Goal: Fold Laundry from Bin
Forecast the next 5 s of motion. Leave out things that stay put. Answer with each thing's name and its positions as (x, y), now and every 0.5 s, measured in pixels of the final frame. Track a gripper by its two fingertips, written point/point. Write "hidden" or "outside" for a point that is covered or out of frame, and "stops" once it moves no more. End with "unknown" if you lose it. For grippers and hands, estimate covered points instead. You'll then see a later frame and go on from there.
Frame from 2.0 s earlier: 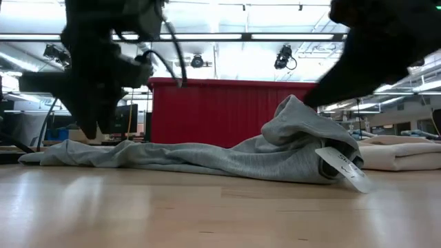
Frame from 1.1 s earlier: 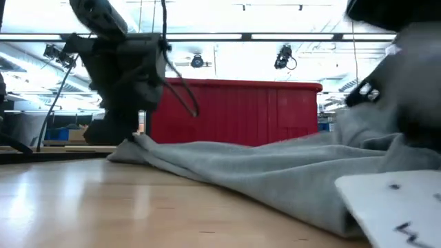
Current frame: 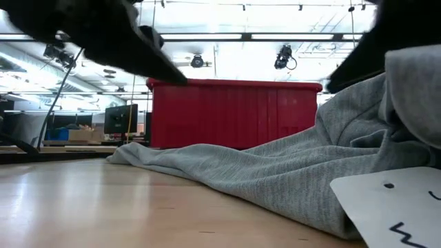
gray T-shirt with paper tag: (327, 165) (327, 165) (276, 160) (255, 158) (257, 158) (260, 158) (260, 159) (259, 158) (243, 146) (204, 156) (192, 170)
robot's left gripper: (189, 80)/(182, 77) (160, 136)/(159, 144) (145, 153)/(144, 162) (163, 133)/(164, 144) (178, 125)/(168, 126) (208, 95)/(196, 95) (247, 121)/(226, 137) (245, 135)/(227, 148) outside (2, 24)/outside outside
robot's right gripper: (335, 83)/(331, 92) (380, 120)/(369, 126) (354, 119)/(348, 123) (352, 116)/(346, 122) (332, 66)/(322, 80) (324, 77)/(316, 88) (368, 98)/(354, 105) (364, 93)/(352, 100) (375, 80)/(359, 91) (343, 77)/(331, 90) (359, 79)/(341, 96)

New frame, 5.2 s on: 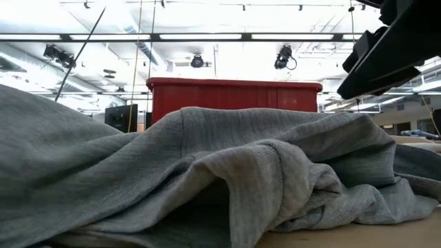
gray T-shirt with paper tag: (196, 174) (196, 174) (196, 174) (179, 163) (162, 152) (156, 147) (157, 146) (158, 145) (171, 147) (178, 148) (178, 148)
robot's left gripper: outside (192, 128)/(163, 141) (197, 154)/(170, 166) (201, 112)/(199, 113) outside outside outside outside outside stops
robot's right gripper: (357, 80)/(340, 96) (347, 83)/(333, 97) (342, 83)/(329, 96) (348, 84)/(334, 97) (354, 68)/(335, 84) (329, 146)/(314, 147) (364, 192)/(362, 192) outside outside outside outside

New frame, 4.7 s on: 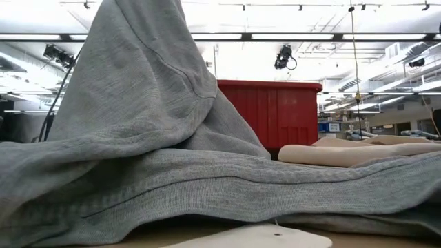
gray T-shirt with paper tag: (178, 148) (178, 148) (193, 146) (212, 144) (231, 141) (231, 141) (208, 154) (190, 163) (203, 161) (223, 163) (226, 156)
robot's right gripper: outside outside outside outside outside outside outside (387, 55)/(371, 75) (436, 31)/(409, 61) (400, 18)/(381, 38) (295, 98)/(299, 101)

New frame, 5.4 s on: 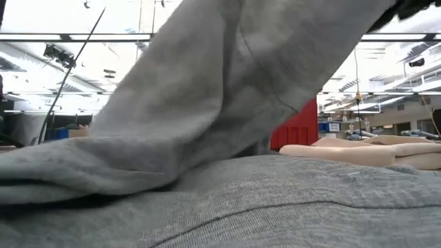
gray T-shirt with paper tag: (224, 148) (239, 148) (253, 148) (266, 149) (268, 156) (269, 162) (259, 169) (245, 174) (245, 174) (254, 169) (283, 153)
robot's right gripper: (269, 3)/(258, 30) outside (415, 83)/(386, 101) outside/(326, 25) outside outside/(352, 24) (352, 90)/(341, 90) (323, 92)/(310, 91) (310, 112)/(302, 108) (337, 87)/(335, 87) outside

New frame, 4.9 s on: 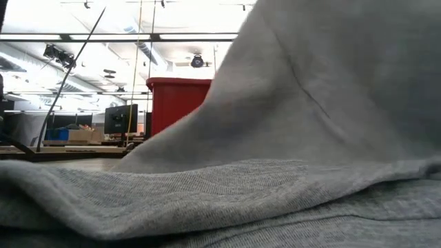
gray T-shirt with paper tag: (283, 150) (286, 162) (283, 169) (297, 176) (301, 181) (300, 183) stops
robot's left gripper: outside outside outside (439, 47)/(439, 48) outside (385, 48)/(385, 54) (340, 99)/(339, 107) (307, 58)/(307, 60) (242, 145)/(242, 150) (166, 137)/(160, 136) (145, 154)/(138, 159)
robot's right gripper: outside outside outside outside outside outside outside outside (431, 138)/(426, 140) (411, 159)/(405, 156) (436, 184)/(422, 178)

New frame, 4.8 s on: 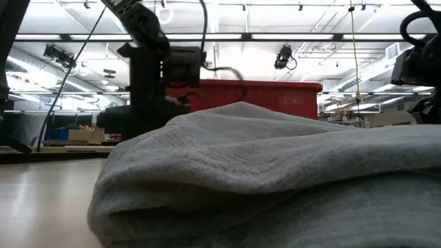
gray T-shirt with paper tag: (300, 183) (292, 180) (289, 179) (283, 177) (269, 180) (307, 174) (327, 165) (325, 172) (340, 185) (345, 185) (345, 185)
robot's left gripper: (149, 161)/(142, 164) (146, 142)/(139, 146) (169, 114)/(163, 116) (171, 160)/(165, 165) (182, 157)/(178, 162) (184, 157)/(179, 162) (186, 156)/(181, 161) (182, 156)/(178, 161) (188, 151)/(185, 156) (191, 131)/(188, 136) (206, 122)/(204, 125)
robot's right gripper: (428, 181)/(416, 175) (436, 181)/(422, 174) (405, 134)/(395, 134) (337, 69)/(316, 88) (243, 142)/(238, 145) outside outside outside outside outside outside/(436, 163)

